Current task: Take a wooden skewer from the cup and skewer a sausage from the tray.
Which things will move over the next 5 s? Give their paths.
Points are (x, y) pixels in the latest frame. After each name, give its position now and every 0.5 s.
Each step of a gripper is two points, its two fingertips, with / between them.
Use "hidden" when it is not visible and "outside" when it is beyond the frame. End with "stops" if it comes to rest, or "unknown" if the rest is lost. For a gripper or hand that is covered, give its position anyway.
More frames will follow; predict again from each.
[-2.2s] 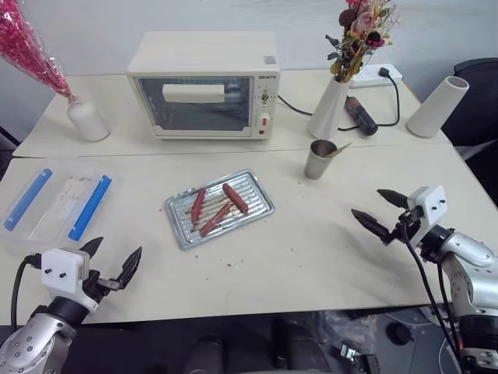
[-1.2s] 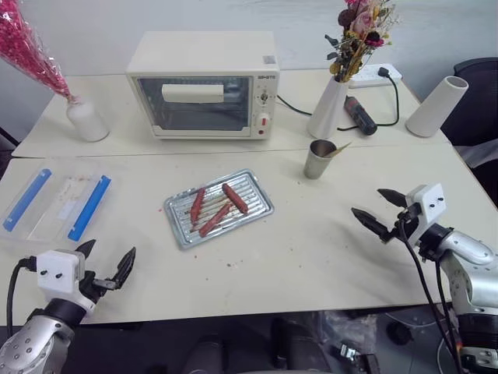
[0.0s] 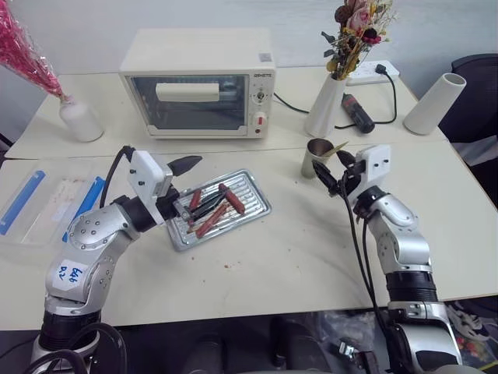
wooden skewer: (328, 153) (329, 153) (330, 153) (328, 152) (328, 152) (328, 152) (328, 152) (328, 152) (325, 152) (320, 142) (322, 116)
metal cup: (317, 159) (318, 158) (319, 157) (317, 157) (317, 157) (317, 157) (317, 157) (317, 157) (314, 156) (306, 155) (307, 155)
left gripper: (202, 157)/(228, 191) (201, 158)/(226, 191) (202, 157)/(226, 189) (204, 157)/(230, 188) (204, 153)/(230, 184) (204, 151)/(231, 182) (206, 149)/(233, 181) (208, 148)/(233, 180) (208, 148)/(234, 180) (209, 148)/(235, 180) (216, 150)/(241, 182)
right gripper: (312, 160)/(336, 150) (322, 161)/(337, 156) (331, 166)/(342, 162) (317, 160)/(336, 153) (308, 156)/(326, 149) (310, 157)/(329, 150) (314, 158)/(333, 152) (312, 154)/(328, 149) (311, 150)/(321, 146) (320, 137)/(325, 132) (339, 104)/(347, 91)

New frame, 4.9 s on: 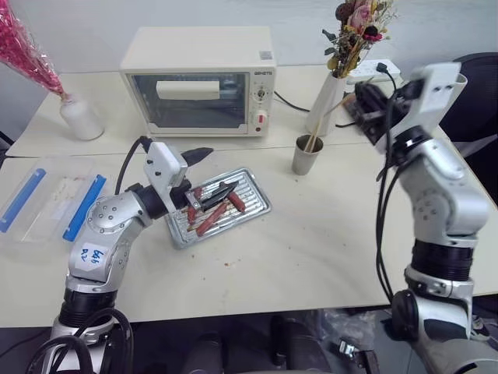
wooden skewer: (331, 110) (291, 142) (265, 176) (254, 182) (257, 178) (251, 173) (211, 168) (183, 172) (173, 171) (174, 168) (176, 166)
left gripper: (214, 150)/(239, 182) (224, 154)/(248, 187) (236, 168)/(258, 202) (242, 165)/(259, 193) (248, 171)/(256, 186) (243, 176)/(245, 180) (198, 175)/(200, 178) (165, 181)/(168, 185) (154, 183)/(158, 187) (155, 178)/(159, 182) (157, 177)/(161, 181)
right gripper: (347, 101)/(356, 84) (309, 123)/(312, 120) (284, 161)/(287, 158) (275, 166)/(277, 164) (277, 162)/(279, 160) (278, 162)/(282, 160) (272, 176)/(285, 174) (243, 199)/(259, 186) (228, 206)/(240, 195) (227, 203)/(236, 195) (225, 200)/(233, 193)

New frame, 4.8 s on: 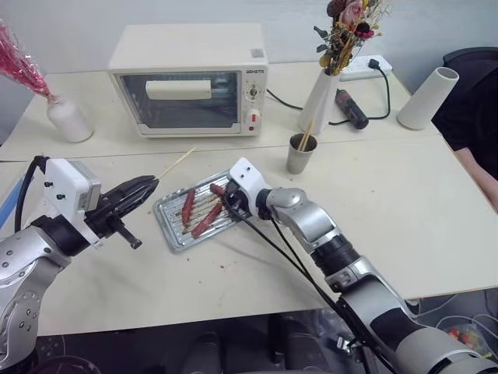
wooden skewer: (174, 165) (179, 168) (209, 207) (230, 216) (232, 218) (235, 221) (234, 218) (233, 216) (242, 213) (224, 202) (121, 189)
red sausage: (226, 196) (226, 191) (281, 203) (285, 210) (284, 211) (282, 213) (283, 213) (281, 212) (277, 211) (256, 195) (142, 171)
left gripper: (155, 176)/(159, 180) (160, 178)/(163, 182) (186, 209)/(188, 215) (205, 215)/(205, 221) (207, 217)/(208, 223) (210, 219)/(211, 225) (209, 217)/(210, 223) (209, 214)/(209, 221) (218, 211)/(219, 218) (201, 205)/(202, 211) (102, 203)/(106, 207)
right gripper: (226, 203)/(235, 196) (223, 196)/(230, 189) (278, 208)/(280, 197) (282, 216)/(284, 204) (281, 217)/(283, 205) (280, 218)/(282, 206) (280, 219)/(281, 207) (278, 217)/(280, 206) (275, 217)/(277, 205) (269, 212)/(268, 183) (270, 192)/(274, 151)

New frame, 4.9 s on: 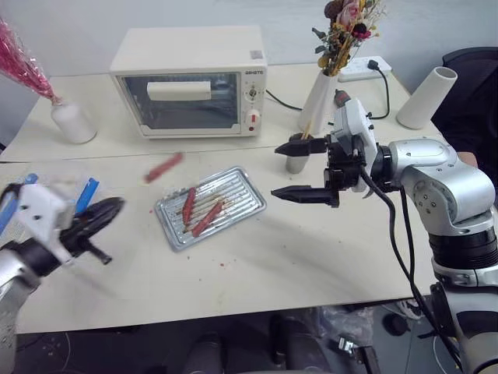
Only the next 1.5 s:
wooden skewer: (140, 185) (43, 204) (58, 211) (60, 210)
red sausage: (164, 168) (55, 185) (66, 196) (67, 195)
left gripper: (121, 199)/(124, 203) (26, 222)/(31, 224) (9, 218)/(36, 220) (60, 190)/(89, 202)
right gripper: (271, 192)/(275, 151) (266, 191)/(269, 149) (263, 189)/(266, 147) (287, 197)/(293, 161)

